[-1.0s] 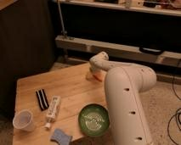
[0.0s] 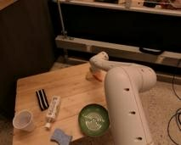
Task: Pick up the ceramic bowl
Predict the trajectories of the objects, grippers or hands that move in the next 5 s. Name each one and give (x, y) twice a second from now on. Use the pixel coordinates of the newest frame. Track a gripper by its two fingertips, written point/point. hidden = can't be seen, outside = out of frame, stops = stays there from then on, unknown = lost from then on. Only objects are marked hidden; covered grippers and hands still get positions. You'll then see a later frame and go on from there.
robot's right gripper: (86, 77)/(97, 69) (86, 77)/(97, 69) (86, 77)/(97, 69) (86, 77)/(97, 69) (85, 74)/(97, 64) (90, 72)/(104, 63) (91, 73)/(106, 64) (91, 73)/(106, 65) (96, 85)/(110, 77) (99, 105)/(112, 96) (100, 110)/(112, 103)

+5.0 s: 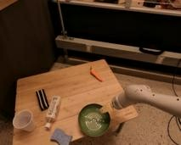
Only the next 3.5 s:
robot's right gripper: (100, 110)/(112, 103) (104, 108)/(109, 104) (102, 109)/(111, 103) (102, 109)/(111, 103) (100, 111)/(108, 105) (97, 114)/(105, 107) (95, 115)/(102, 109) (99, 112)/(100, 111)

